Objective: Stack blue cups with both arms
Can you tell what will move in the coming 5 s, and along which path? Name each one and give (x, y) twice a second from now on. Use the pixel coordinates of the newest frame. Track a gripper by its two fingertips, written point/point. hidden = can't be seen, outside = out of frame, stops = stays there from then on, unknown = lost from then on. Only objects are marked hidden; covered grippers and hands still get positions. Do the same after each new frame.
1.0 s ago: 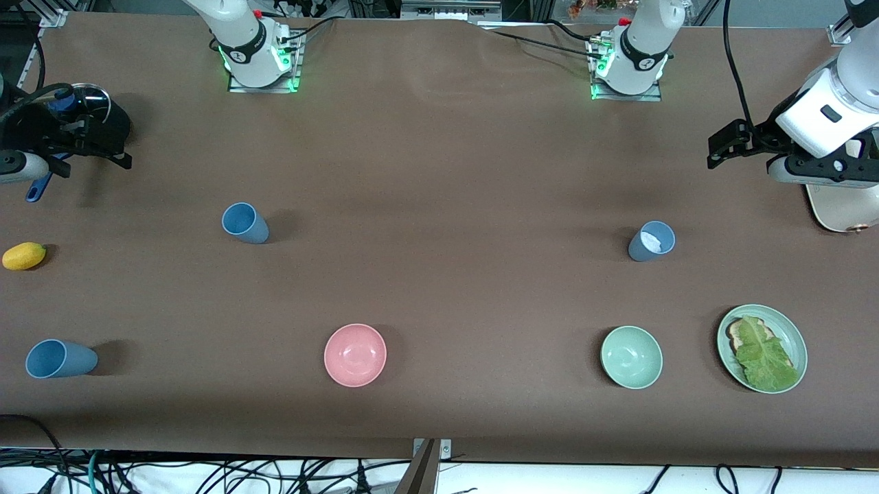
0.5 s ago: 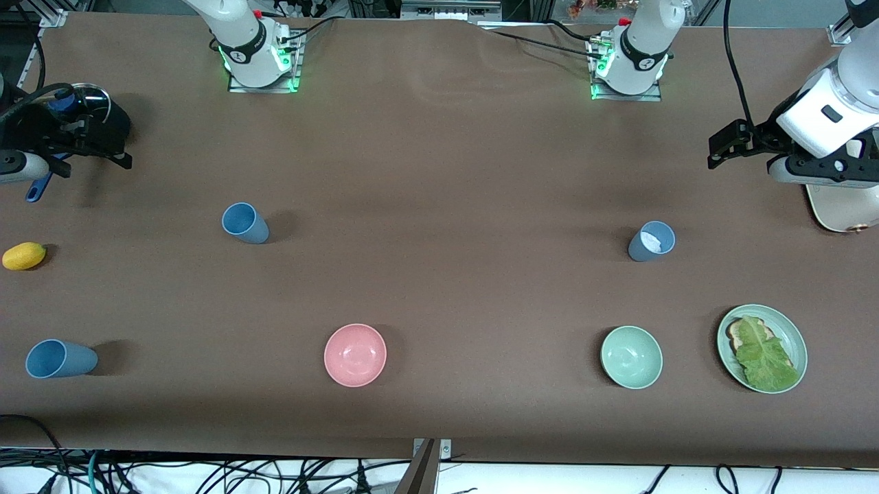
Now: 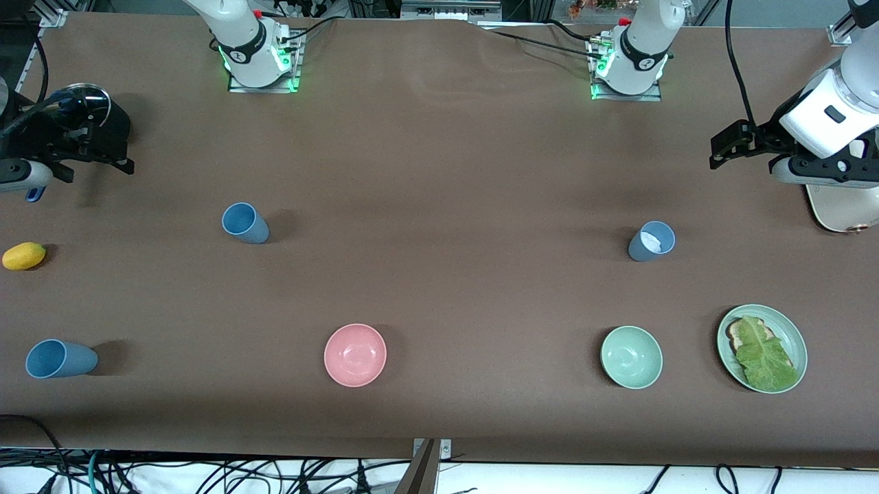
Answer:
blue cup: (244, 222) (244, 222) (244, 222) (244, 222) (244, 222) (244, 222) (244, 222) (244, 222) (244, 222) (249, 223) (272, 225)
blue cup with white inside: (651, 242) (651, 242) (651, 242) (651, 242) (651, 242) (641, 242) (629, 243) (591, 239) (509, 216) (494, 218) (494, 217)
robot's left gripper: (713, 164)/(767, 168) (712, 165)/(766, 170) (708, 169)/(761, 173) (694, 197)/(740, 203) (667, 237)/(706, 247) (657, 236)/(684, 244) (664, 242)/(665, 242) (609, 241)/(609, 242) (519, 215)/(520, 216) (500, 222)/(511, 225) (525, 200)/(566, 209)
robot's right gripper: (75, 177)/(130, 170) (88, 186)/(141, 178) (113, 201)/(161, 194) (121, 206)/(169, 199) (129, 215)/(176, 208) (155, 231)/(197, 226) (184, 242)/(222, 237) (198, 234)/(235, 229) (207, 229)/(239, 225) (224, 230)/(228, 229) (229, 229)/(231, 229)

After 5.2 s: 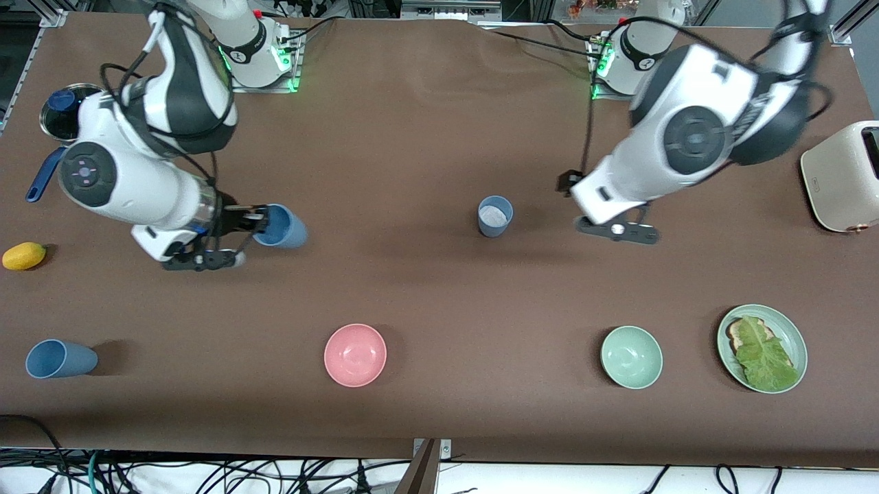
blue cup: (282, 226) (406, 198) (488, 184) (501, 191) (498, 198) (497, 200) (498, 205) stops
robot's left gripper: (570, 192)/(615, 200) (687, 184)/(737, 194) (723, 177)/(777, 184) (715, 163)/(769, 170) stops
robot's right gripper: (258, 229)/(261, 229) (384, 203)/(386, 203) (474, 179)/(477, 179) (481, 189)/(484, 189) (478, 194)/(480, 194) (478, 193)/(481, 193) (470, 194)/(488, 195) (401, 221)/(442, 224) (232, 242)/(282, 241) (122, 201)/(172, 202) (105, 173)/(157, 174)

